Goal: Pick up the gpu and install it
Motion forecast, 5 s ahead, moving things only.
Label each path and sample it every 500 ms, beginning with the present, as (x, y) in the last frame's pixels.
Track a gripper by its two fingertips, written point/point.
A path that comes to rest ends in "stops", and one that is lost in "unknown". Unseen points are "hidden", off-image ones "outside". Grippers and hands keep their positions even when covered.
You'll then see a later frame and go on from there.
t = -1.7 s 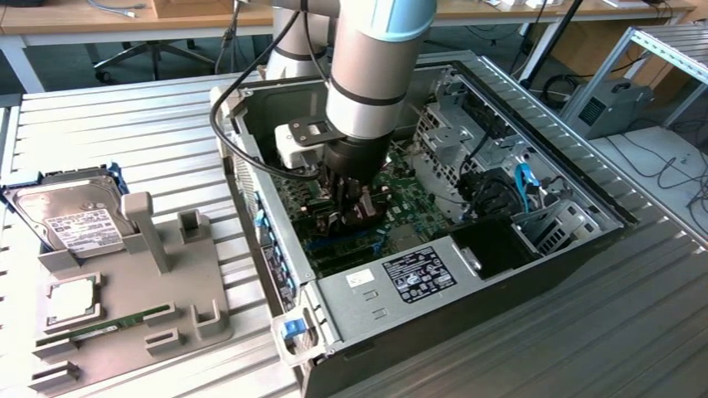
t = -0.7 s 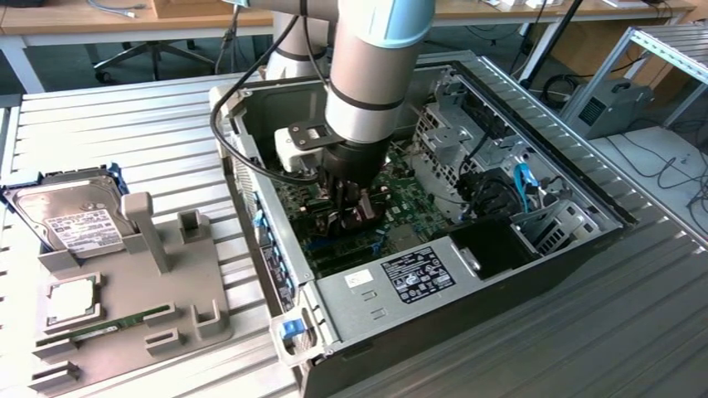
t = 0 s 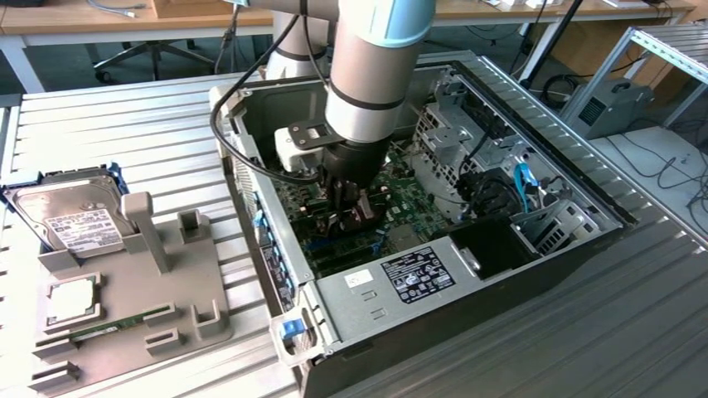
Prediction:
gripper: (334, 215)/(342, 231) (335, 203)/(344, 219) (337, 201)/(343, 213) (347, 205)/(347, 205) (353, 203)/(353, 204) (353, 203)/(354, 203) (353, 203)/(354, 203) (339, 208)/(339, 209) (328, 214)/(328, 214) stops

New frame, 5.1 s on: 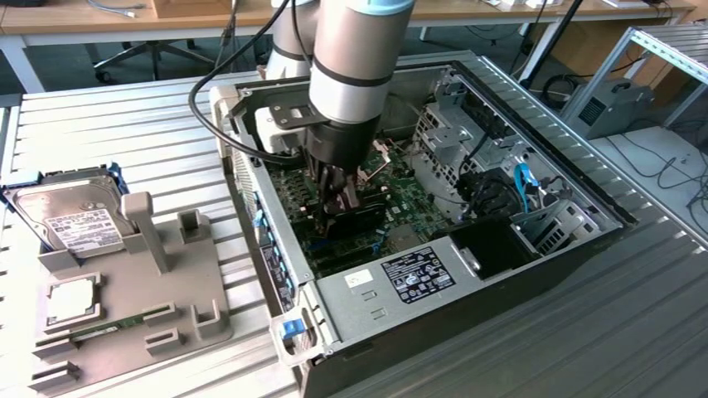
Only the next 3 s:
gripper: (323, 216)/(324, 216) (324, 216)/(324, 216) (324, 213)/(324, 213) (330, 208)/(330, 208) (344, 204)/(344, 204) (356, 200)/(356, 200) (359, 197)/(359, 197)

